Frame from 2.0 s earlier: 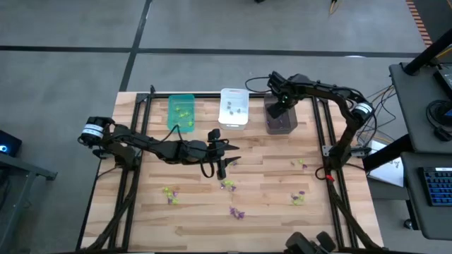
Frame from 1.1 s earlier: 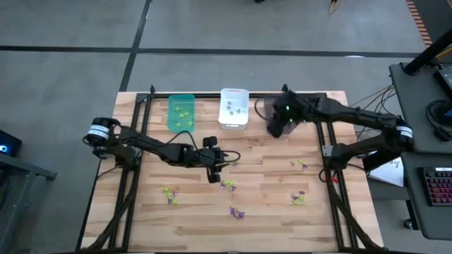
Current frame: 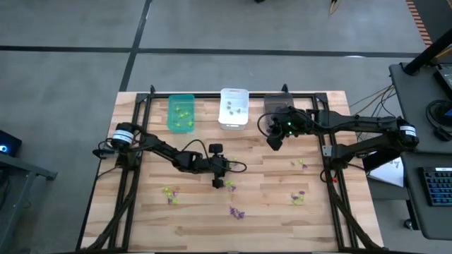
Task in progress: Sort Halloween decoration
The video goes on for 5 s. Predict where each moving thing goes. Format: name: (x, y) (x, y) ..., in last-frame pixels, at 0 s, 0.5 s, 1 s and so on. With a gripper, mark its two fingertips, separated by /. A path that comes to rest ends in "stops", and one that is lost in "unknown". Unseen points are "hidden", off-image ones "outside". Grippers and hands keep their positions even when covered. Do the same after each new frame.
robot's left gripper: (230, 161)/(230, 166) (228, 163)/(228, 163) (223, 157)/(223, 157) (197, 124)/(197, 124) (182, 108)/(182, 108) (185, 107)/(185, 107) (185, 107)/(185, 107) (187, 107)/(187, 107) (190, 107)/(190, 107) (198, 117)/(198, 117) (203, 123)/(203, 123)
robot's right gripper: (267, 131)/(269, 128) (267, 130)/(269, 128) (267, 133)/(268, 131) (266, 135)/(268, 132) (267, 135)/(268, 132) (267, 135)/(268, 133) (267, 135)/(268, 132) (267, 135)/(268, 132) (267, 135)/(268, 133) (267, 137)/(268, 135) (303, 162)/(305, 161)

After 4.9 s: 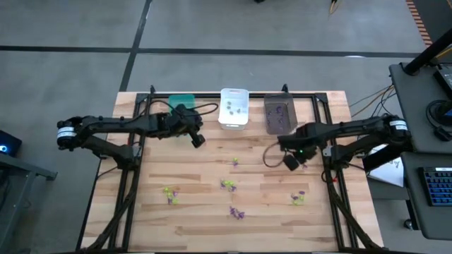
small grey decoration: hidden hidden hidden hidden hidden hidden (229, 133) hidden hidden hidden (228, 103)
robot's left gripper: (202, 124)/(202, 124) (203, 123)/(203, 123) (203, 123)/(203, 123) (203, 123)/(203, 123) (204, 123)/(204, 123) (212, 133)/(212, 133) (212, 135)/(212, 135) (198, 128)/(198, 128) (190, 121)/(190, 121) (192, 121)/(192, 121) (195, 124)/(195, 124)
robot's right gripper: (302, 162)/(304, 160) (290, 161)/(294, 158) (291, 164)/(294, 160) (290, 165)/(293, 162) (290, 164)/(291, 163) (279, 161)/(279, 161) (238, 143)/(238, 142) (220, 113)/(221, 113) (236, 97)/(236, 97) (236, 98)/(238, 96) (236, 104)/(238, 102)

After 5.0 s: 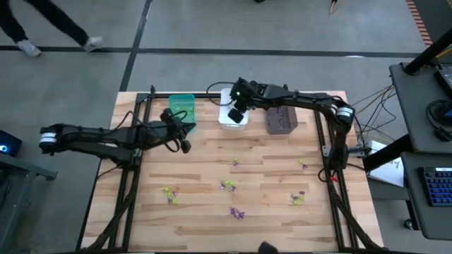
robot's left gripper: (195, 124)/(195, 124) (212, 140)/(212, 140) (225, 152)/(226, 157) (233, 159)/(234, 164) (234, 160)/(236, 165) (233, 161)/(235, 165) (234, 165)/(234, 165) (236, 165)/(236, 165) (240, 164)/(240, 164) stops
robot's right gripper: (236, 104)/(238, 102) (251, 134)/(252, 130) (260, 153)/(260, 150) (258, 154)/(259, 152) (258, 153)/(259, 150) (258, 153)/(259, 150) (258, 153)/(259, 150) (256, 158)/(257, 155) (246, 166)/(247, 161) (243, 167)/(244, 161) (244, 164)/(244, 164)

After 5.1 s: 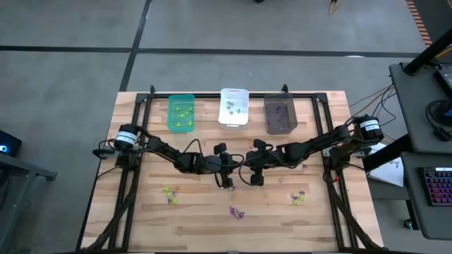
purple spider decoration: (240, 164) (244, 162) (249, 159) (251, 155) hidden hidden hidden hidden hidden hidden hidden
robot's right gripper: (244, 164)/(244, 164) (246, 161)/(246, 161) (251, 160)/(251, 160) (255, 158)/(255, 158) (255, 158)/(257, 151) (257, 159)/(257, 153) (256, 159)/(256, 157) (256, 159)/(256, 159) (255, 161)/(255, 156) (252, 160)/(252, 158) (253, 159)/(253, 159)

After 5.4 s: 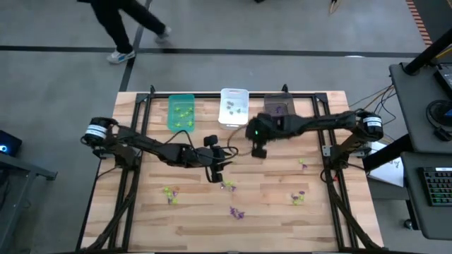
robot's right gripper: (252, 137)/(252, 137) (278, 106)/(278, 106) (274, 106)/(278, 104) (270, 109)/(273, 106) (264, 129)/(266, 125) (250, 150)/(251, 146) (241, 158)/(241, 157) (237, 162)/(240, 158) (232, 163)/(235, 160) (233, 162)/(233, 162) (231, 162)/(231, 162)

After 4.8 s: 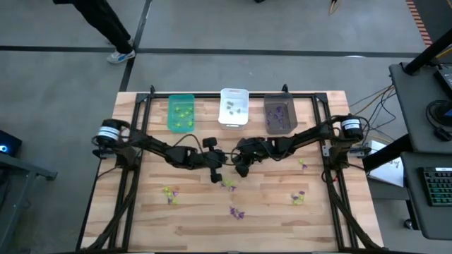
green spider decoration: (232, 162) (227, 165) (223, 168) stops
robot's left gripper: (227, 158)/(227, 158) (221, 158)/(221, 158) (222, 163)/(221, 170) (226, 166)/(226, 170) (226, 168)/(226, 168) (226, 168)/(226, 168) (226, 168)/(226, 168) (226, 161)/(226, 161) (225, 161)/(225, 161) (217, 166)/(217, 166) (219, 163)/(220, 170)
robot's right gripper: (232, 161)/(232, 161) (227, 169)/(227, 169) (224, 169)/(224, 169) (224, 169)/(224, 169) (224, 170)/(224, 169) (224, 170)/(224, 168) (224, 172)/(224, 165) (225, 176)/(224, 166) (227, 171)/(227, 162) stops

